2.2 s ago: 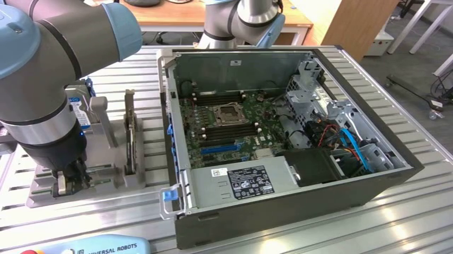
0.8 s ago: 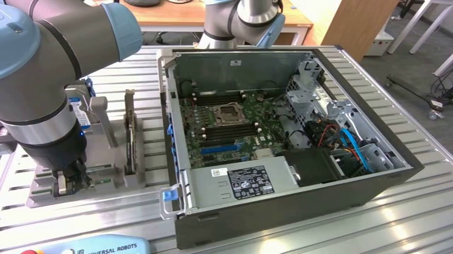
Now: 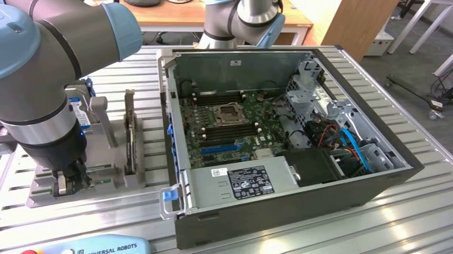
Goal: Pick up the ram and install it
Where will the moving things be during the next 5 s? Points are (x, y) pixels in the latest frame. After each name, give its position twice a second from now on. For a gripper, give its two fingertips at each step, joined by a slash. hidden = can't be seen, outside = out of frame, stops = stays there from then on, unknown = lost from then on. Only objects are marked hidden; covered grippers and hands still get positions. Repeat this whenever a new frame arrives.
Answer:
green RAM stick: (71, 187) (70, 186) (69, 184) (68, 183) (65, 179) (62, 176) (59, 172) (57, 169) (54, 166) (50, 162) (47, 159)
gripper: (83, 185)/(83, 186) (82, 184)/(82, 184) (81, 181)/(80, 182) (79, 179)/(79, 179) (77, 176)/(77, 176) (74, 172)/(74, 172) (72, 168)/(72, 169) (70, 165)/(70, 165) (68, 161)/(67, 162) (65, 158)/(65, 159) (63, 154)/(63, 155)

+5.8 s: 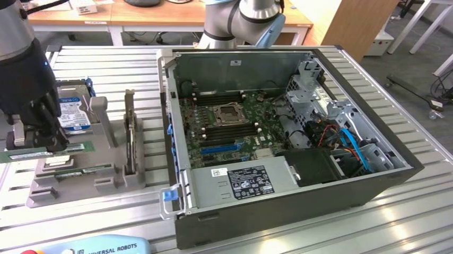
green RAM stick: (42, 152) (39, 148) (36, 143) (32, 138) (28, 133) (24, 127) (21, 121) (20, 119) (19, 117) (19, 115) (24, 113)
gripper: (59, 147)/(58, 148) (55, 143)/(55, 143) (52, 138)/(52, 139) (49, 133)/(49, 133) (45, 127)/(45, 128) (42, 122)/(41, 122) (38, 116)/(38, 117) (35, 111)/(34, 111) (33, 108)/(33, 109) (33, 108)/(33, 108) (40, 107)/(40, 108)

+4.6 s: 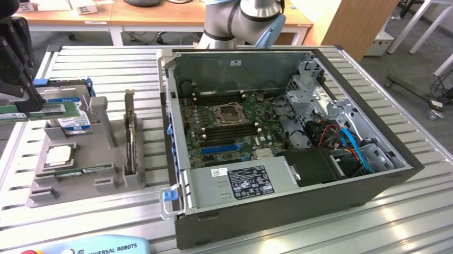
green RAM stick: (18, 114) (25, 113) (34, 112) (46, 111) (58, 110) (70, 109) (83, 109) (96, 108) (109, 107) (122, 106) (135, 105)
gripper: (34, 108)/(34, 108) (42, 107)/(42, 108) (53, 106)/(53, 107) (66, 106)/(66, 106) (78, 105)/(78, 106) (89, 104)/(89, 105) (101, 103)/(101, 104) (114, 103)/(114, 103) (127, 102)/(127, 102) (140, 101)/(140, 102) (151, 100)/(151, 101)

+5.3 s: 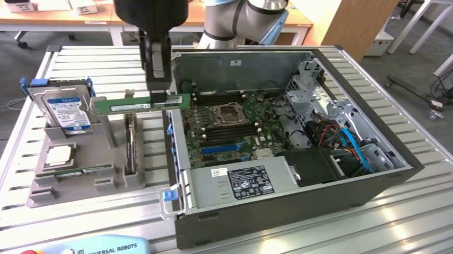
green RAM stick: (143, 104) (155, 103) (168, 102) (181, 102) (193, 101) (205, 100) (217, 99) (228, 98) (238, 98) (247, 97) (251, 97)
gripper: (159, 100)/(159, 100) (171, 99)/(171, 100) (183, 98)/(183, 99) (196, 98)/(196, 98) (208, 97)/(208, 98) (220, 96)/(220, 97) (232, 95)/(232, 96) (242, 95)/(242, 95) (251, 94)/(252, 95) (260, 93)/(260, 94) (265, 93)/(266, 94)

